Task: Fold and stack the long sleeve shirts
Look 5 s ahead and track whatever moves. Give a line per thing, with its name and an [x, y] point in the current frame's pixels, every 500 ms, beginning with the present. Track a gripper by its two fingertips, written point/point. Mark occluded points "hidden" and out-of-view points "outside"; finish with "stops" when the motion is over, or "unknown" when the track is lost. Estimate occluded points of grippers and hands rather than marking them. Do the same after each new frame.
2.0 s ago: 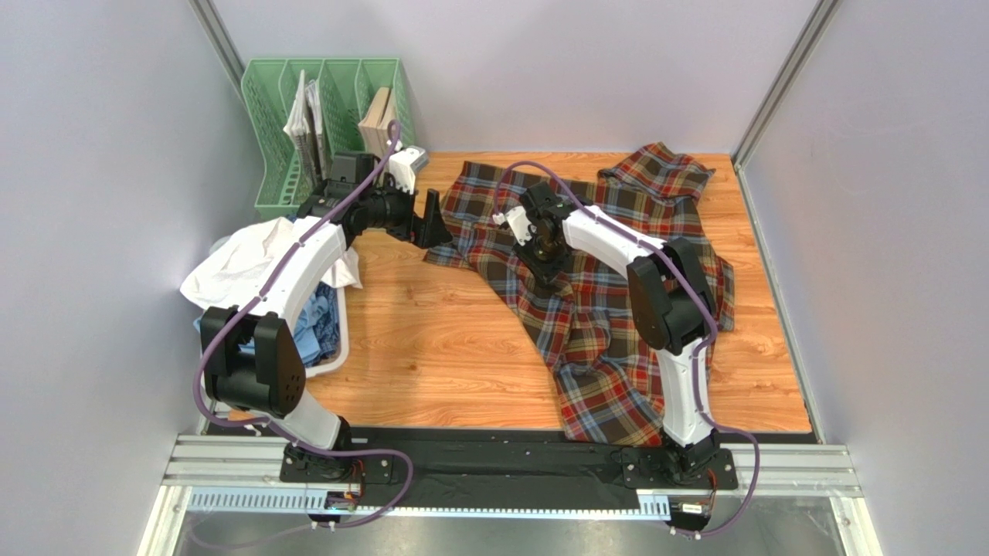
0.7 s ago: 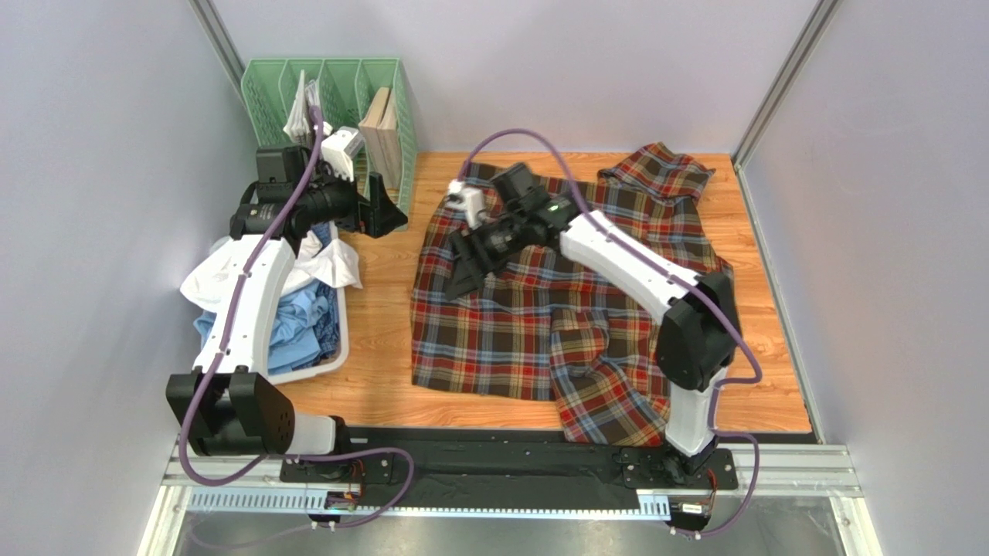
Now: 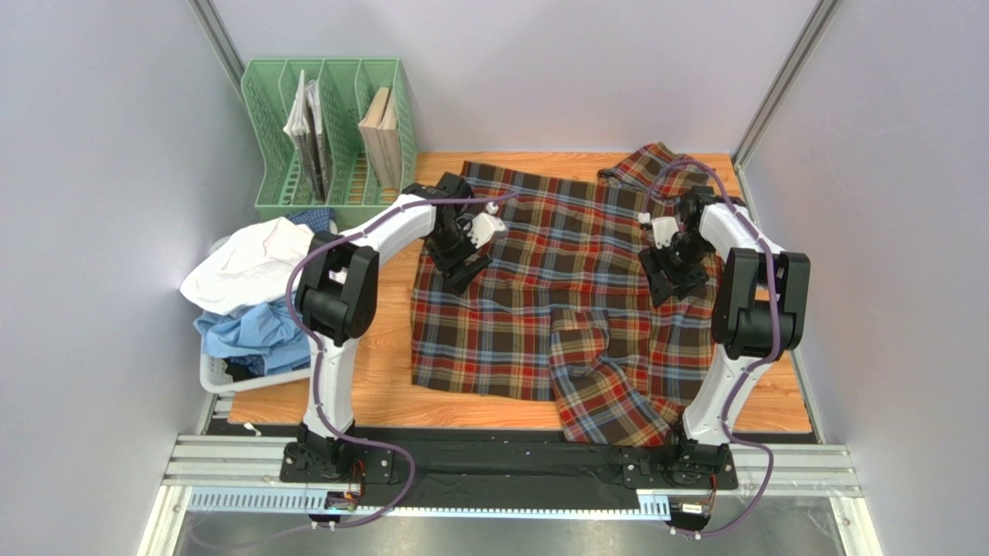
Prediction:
plaid long sleeve shirt: [570, 297] [559, 305] [552, 309] stops
robot's left gripper: [447, 269]/[461, 293] [420, 312]/[431, 334] [424, 284]/[439, 316] [443, 141]/[470, 167] [427, 163]/[453, 182] [426, 179]/[444, 196] [425, 186]/[437, 201] [431, 196]/[433, 199] [433, 198]/[433, 198] [434, 180]/[434, 180] [432, 185]/[432, 185]
robot's right gripper: [655, 306]/[677, 298] [647, 328]/[665, 316] [643, 307]/[660, 297] [656, 199]/[671, 197] [654, 216]/[669, 217] [650, 213]/[663, 214] [649, 211]/[661, 213] [651, 209]/[652, 210] [653, 209]/[653, 209] [660, 201]/[660, 201] [641, 203]/[658, 202]

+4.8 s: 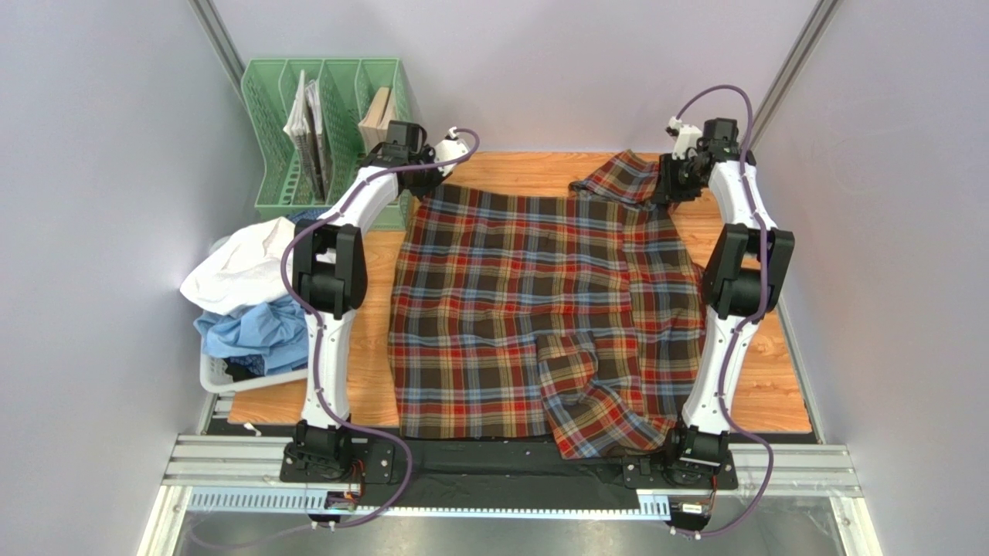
robot's left gripper: [433, 186]/[433, 186] [432, 185]/[432, 185] [431, 186]/[431, 186] [425, 175]/[434, 189] [419, 172]/[435, 190] [416, 148]/[433, 161] [445, 169]/[460, 181] [475, 207]/[495, 218] [485, 198]/[499, 205] [487, 207]/[497, 212] [511, 230]/[511, 230]
robot's right gripper: [652, 202]/[660, 201] [656, 182]/[686, 181] [660, 194]/[695, 203] [675, 188]/[678, 189] [648, 140]/[648, 140] [491, 183]/[498, 181] [570, 192]/[594, 180] [561, 217]/[580, 195] [594, 215]/[609, 198] [602, 205]/[602, 205] [603, 206]/[603, 206]

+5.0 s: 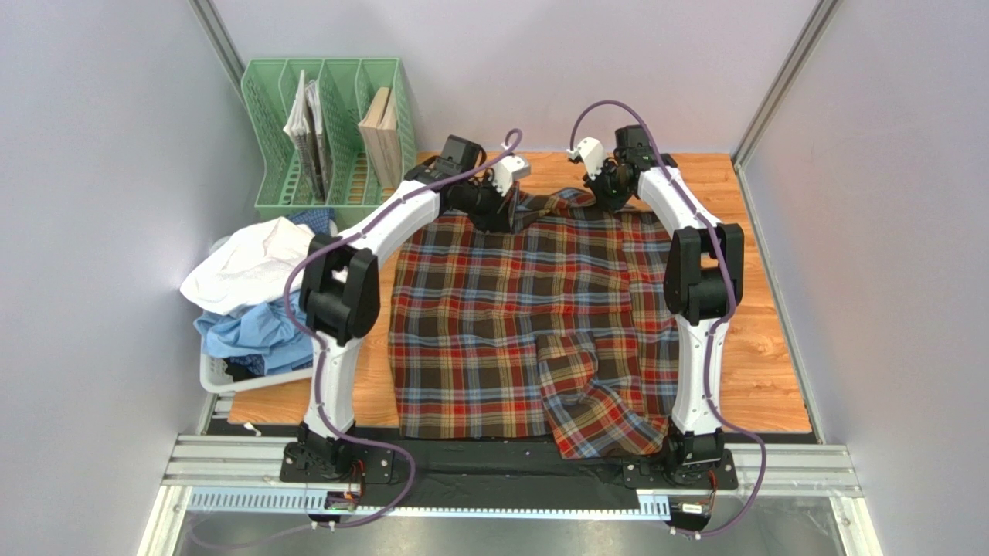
robot's left gripper: [511, 230]/[511, 230] [499, 202]/[515, 218] [485, 209]/[506, 221] [484, 213]/[505, 223] [502, 221]/[502, 221] [522, 238]/[522, 238] [489, 114]/[515, 129] [447, 171]/[458, 191] [443, 185]/[447, 206] [443, 195]/[443, 195] [427, 179]/[427, 179]
robot's right gripper: [603, 206]/[603, 206] [610, 217]/[619, 208] [618, 210]/[618, 210] [618, 210]/[618, 210] [618, 210]/[618, 210] [615, 206]/[615, 206] [614, 211]/[614, 211] [621, 198]/[621, 198] [621, 198]/[621, 198] [634, 181]/[634, 181] [641, 202]/[641, 202]

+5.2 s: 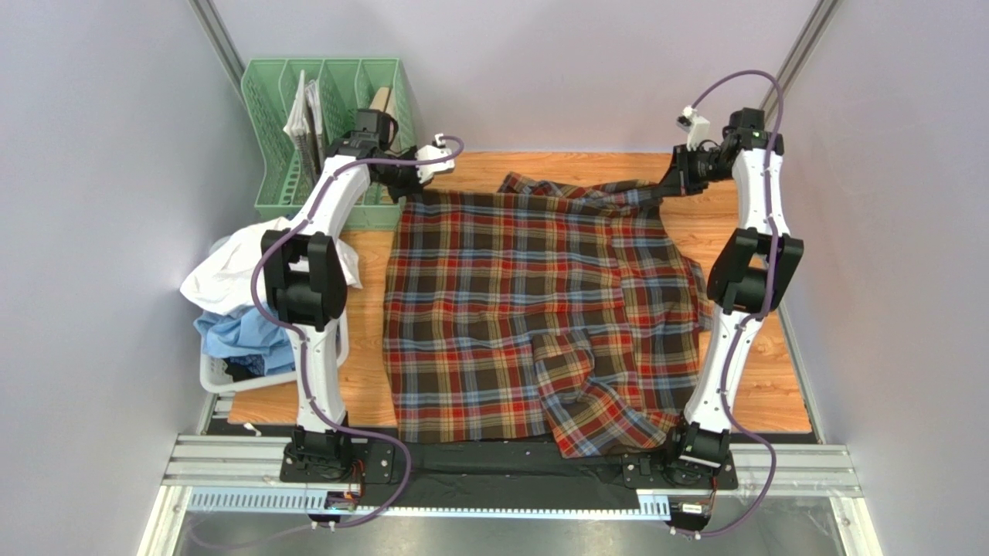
robot's left gripper: [422, 191]/[422, 191] [415, 180]/[415, 180] [411, 196]/[411, 196] [405, 222]/[405, 222] [411, 253]/[411, 253] [411, 289]/[411, 289] [414, 285]/[414, 293] [425, 270]/[428, 275] [431, 266]/[433, 271] [449, 220]/[459, 242] [450, 229]/[460, 250]
robot's right gripper: [654, 195]/[654, 195] [654, 176]/[654, 176] [656, 196]/[656, 196] [659, 216]/[659, 216] [661, 238]/[661, 238] [660, 274]/[660, 274] [674, 244]/[690, 238] [657, 263]/[666, 262] [668, 273]/[680, 272] [610, 190]/[628, 186] [587, 211]/[609, 207]

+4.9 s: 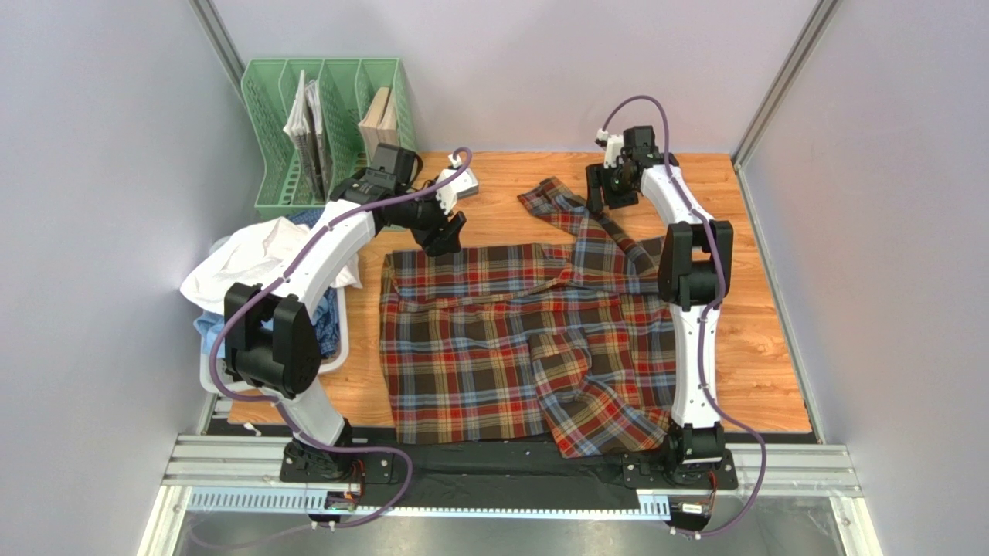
robot's left gripper: [450, 228]/[461, 250] [450, 232]/[461, 253] [448, 234]/[459, 255] [440, 221]/[453, 239] [433, 205]/[448, 224] [434, 243]/[446, 264] [417, 227]/[439, 255] [414, 191]/[436, 232] [525, 272]/[526, 321] [552, 273]/[558, 308] [556, 264]/[568, 304]
robot's right gripper: [588, 211]/[609, 208] [578, 211]/[604, 206] [571, 216]/[593, 209] [584, 214]/[584, 214] [578, 244]/[578, 244] [592, 314]/[609, 288] [560, 298]/[569, 279] [569, 284]/[569, 284] [580, 292]/[580, 292] [585, 285]/[585, 285] [592, 289]/[592, 289]

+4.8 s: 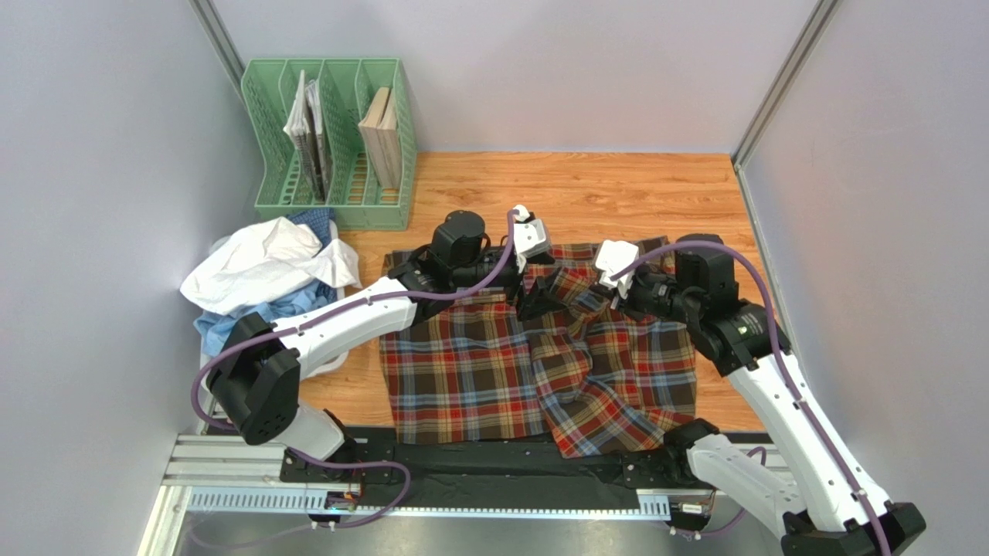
plaid long sleeve shirt: [542, 344] [542, 344] [542, 344] [542, 344] [542, 344] [542, 343] [542, 344] [542, 344] [542, 344] [542, 344] [561, 316]
robot's left gripper: [556, 264]/[567, 304] [565, 284]/[568, 300] [558, 306]/[558, 306] [549, 377]/[549, 377] [533, 382]/[533, 382] [542, 263]/[542, 263] [483, 277]/[483, 277] [456, 273]/[456, 273] [416, 257]/[440, 266] [434, 299]/[449, 309] [456, 258]/[471, 268]
robot's right gripper: [590, 288]/[590, 288] [592, 292]/[592, 292] [626, 299]/[659, 258] [658, 244]/[690, 223] [641, 241]/[659, 235] [632, 255]/[650, 252] [631, 263]/[648, 260] [632, 266]/[649, 262] [646, 263]/[663, 256] [653, 295]/[669, 290] [665, 258]/[684, 252]

